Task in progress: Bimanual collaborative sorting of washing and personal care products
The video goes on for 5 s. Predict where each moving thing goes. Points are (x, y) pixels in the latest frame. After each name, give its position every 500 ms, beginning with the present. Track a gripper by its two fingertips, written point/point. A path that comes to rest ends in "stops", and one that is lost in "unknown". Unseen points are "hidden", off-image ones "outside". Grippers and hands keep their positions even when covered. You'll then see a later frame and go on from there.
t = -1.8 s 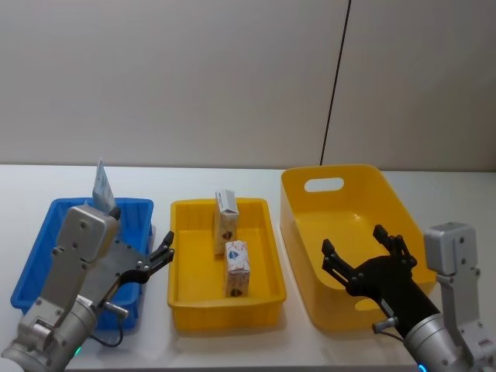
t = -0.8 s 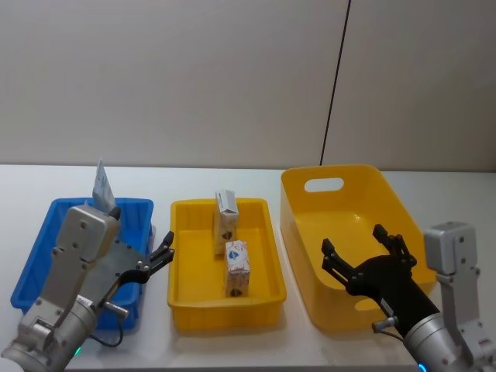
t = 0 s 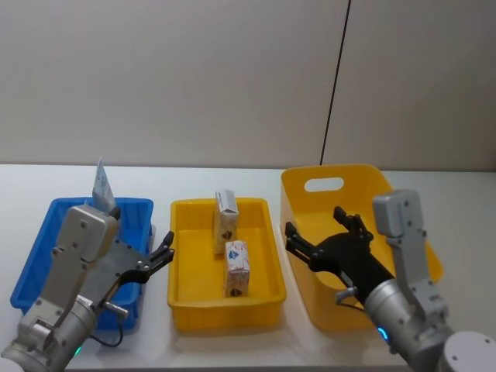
white soap box with red pattern: (237, 269) (237, 269) (237, 269) (237, 269) (236, 269) (233, 270) (230, 268) (239, 251) (264, 213) (312, 179) (368, 164)
robot's right gripper: (289, 226)/(335, 209) (266, 220)/(313, 207) (247, 224)/(292, 217) (224, 232)/(268, 227) (208, 246)/(251, 243) (209, 260)/(242, 259) (221, 266)/(237, 265) (229, 245)/(245, 244) (247, 203)/(264, 200) (304, 160)/(322, 157) (358, 154)/(377, 152)

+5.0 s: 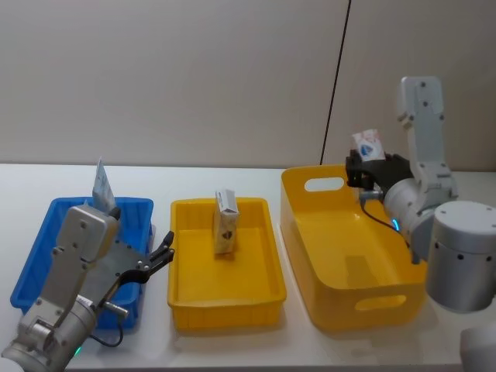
white soap box with red pattern: (368, 164) (367, 266) stops
robot's left gripper: (118, 210)/(169, 234) (118, 210)/(169, 234) (118, 210)/(169, 234) (118, 210)/(169, 234) (114, 206)/(164, 230) (97, 193)/(149, 212) (78, 195)/(131, 208) (70, 209)/(122, 216) (64, 218)/(117, 223) (65, 225)/(112, 228) (70, 233)/(93, 234)
robot's right gripper: (358, 154)/(377, 152) (357, 153)/(400, 149) (354, 150)/(407, 144) (340, 146)/(392, 134) (316, 171)/(366, 152) (305, 189)/(354, 166) (301, 194)/(349, 171) (301, 195)/(348, 172) (300, 194)/(347, 170) (300, 192)/(348, 168) (300, 189)/(348, 166)

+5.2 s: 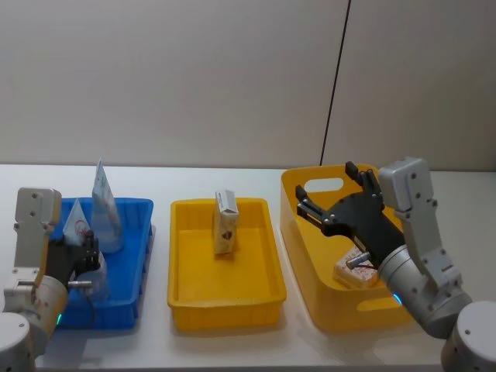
light blue and white cosmetic tube: (85, 253) (103, 220) (121, 186) (154, 148) (185, 131) (198, 128) (205, 127) (211, 126) (210, 126) (213, 125) (239, 120)
robot's left gripper: (70, 234)/(87, 235) (78, 221)/(90, 222) (106, 169)/(117, 171) (143, 122)/(154, 125) (175, 106)/(186, 110) (194, 104)/(205, 108) (200, 103)/(211, 108) (201, 104)/(212, 108) (202, 103)/(212, 108) (194, 97)/(225, 112) (185, 94)/(233, 117)
robot's right gripper: (299, 188)/(347, 165) (294, 186)/(341, 162) (279, 192)/(324, 166) (261, 204)/(302, 175) (247, 208)/(285, 178) (236, 199)/(271, 166) (221, 185)/(253, 148) (206, 169)/(235, 131) (199, 154)/(214, 133) (205, 145)/(211, 138) (230, 138)/(235, 133)

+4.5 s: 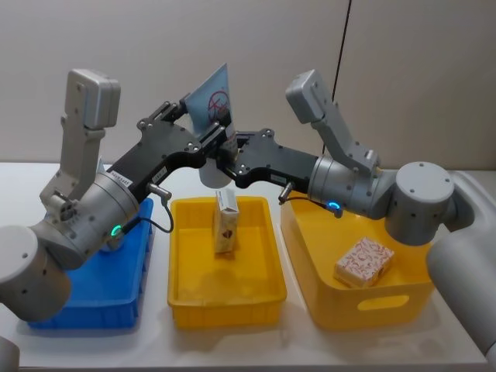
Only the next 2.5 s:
light blue and white cosmetic tube: (213, 125) (239, 120) (290, 126) (347, 150) (354, 195) (343, 256)
robot's right gripper: (205, 145)/(211, 138) (230, 138)/(235, 133) (280, 142)/(287, 138) (335, 162)/(346, 157) (339, 178)/(369, 165) (337, 184)/(377, 166)

